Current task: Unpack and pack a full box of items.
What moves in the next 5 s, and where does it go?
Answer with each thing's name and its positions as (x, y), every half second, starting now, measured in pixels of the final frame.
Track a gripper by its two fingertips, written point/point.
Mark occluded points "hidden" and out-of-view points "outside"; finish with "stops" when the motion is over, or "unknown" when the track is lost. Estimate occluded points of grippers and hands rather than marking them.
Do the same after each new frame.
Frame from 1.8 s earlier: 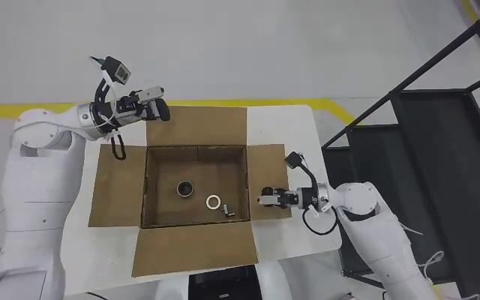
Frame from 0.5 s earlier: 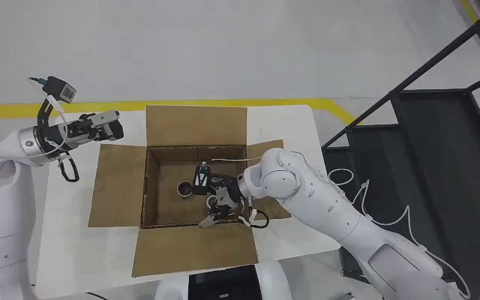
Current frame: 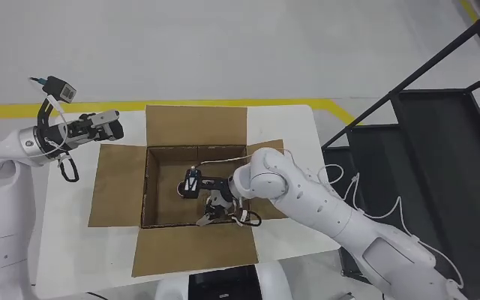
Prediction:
metal cylindrical sleeve: (185, 189) (185, 189) (185, 189) (185, 180) (185, 172) (213, 161) (248, 148) (265, 132) (277, 128) (287, 142) (293, 158)
robot's right gripper: (199, 228)/(205, 185) (181, 220)/(189, 176) (178, 216)/(186, 175) (177, 204)/(181, 185) (176, 183)/(180, 166) (210, 171)/(215, 153) (248, 156)/(255, 140) (263, 136)/(273, 123) (274, 128)/(284, 118) (285, 139)/(296, 131) (288, 156)/(298, 150)

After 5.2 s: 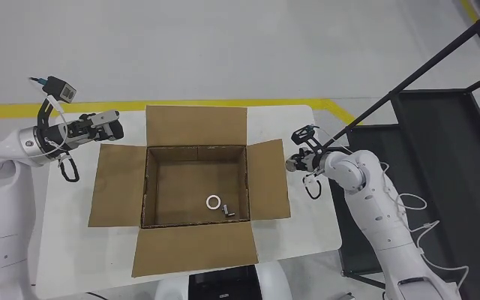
robot's right gripper: (287, 161)/(298, 155) (286, 167)/(296, 161) (279, 171)/(300, 161) (276, 147)/(312, 126) (259, 139)/(289, 109) (253, 146)/(279, 114) (253, 146)/(279, 114) (253, 146)/(279, 114) (253, 146)/(279, 114) (253, 147)/(278, 114) (217, 185)/(233, 141)

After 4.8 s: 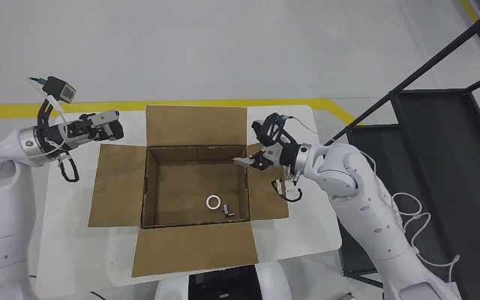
white ring: (214, 202) (214, 202) (214, 202) hidden (214, 202) (214, 202) (214, 202) (208, 199) (199, 186) (218, 175) (236, 164)
robot's right gripper: (233, 165)/(254, 125) (210, 204)/(218, 158) (213, 202)/(218, 156) (206, 214)/(209, 168) (206, 211)/(208, 170) (211, 205)/(212, 183) (212, 203)/(213, 188) (211, 198)/(211, 197) (197, 175)/(197, 174) (232, 162)/(233, 161) (232, 163)/(232, 163)

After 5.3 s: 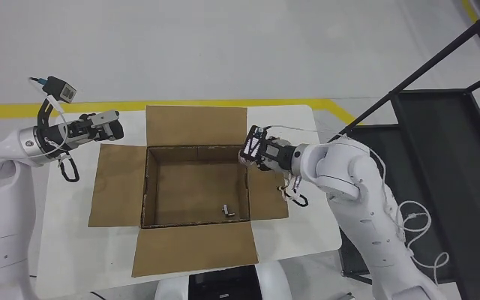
white ring: (247, 157) (297, 158) (319, 176) (318, 183) (319, 184) (313, 191) (311, 195) (313, 197) (313, 197) hidden hidden
robot's right gripper: (247, 150)/(247, 150) (295, 150)/(295, 149) (322, 175)/(322, 175) (319, 177)/(320, 176) (321, 180)/(321, 180) (313, 187)/(313, 187) (310, 194)/(321, 182) (312, 181)/(343, 156) (281, 167)/(314, 131) (245, 205)/(263, 157) (234, 211)/(248, 165)

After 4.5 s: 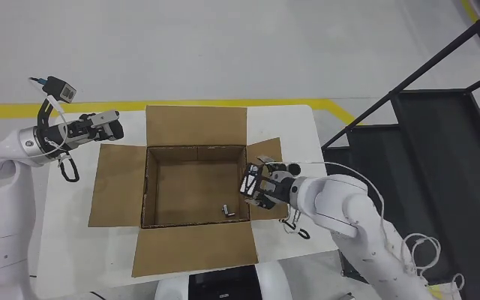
robot's right gripper: (245, 205)/(263, 157) (234, 211)/(248, 165) (234, 210)/(248, 165) (218, 212)/(226, 164) (215, 222)/(217, 177) (223, 221)/(222, 179) (222, 221)/(224, 190) (227, 206)/(228, 200) (219, 188)/(219, 187) (223, 202)/(225, 173) (223, 209)/(228, 170)

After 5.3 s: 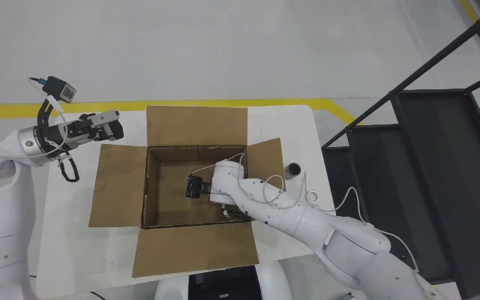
robot's right gripper: (223, 200)/(227, 178) (216, 187)/(217, 178) (203, 186)/(205, 175) (253, 182)/(253, 181) (264, 180)/(265, 178) (239, 203)/(259, 156) (209, 211)/(216, 164) (226, 217)/(224, 174) (231, 219)/(224, 178) (226, 214)/(222, 174) (225, 206)/(221, 166)

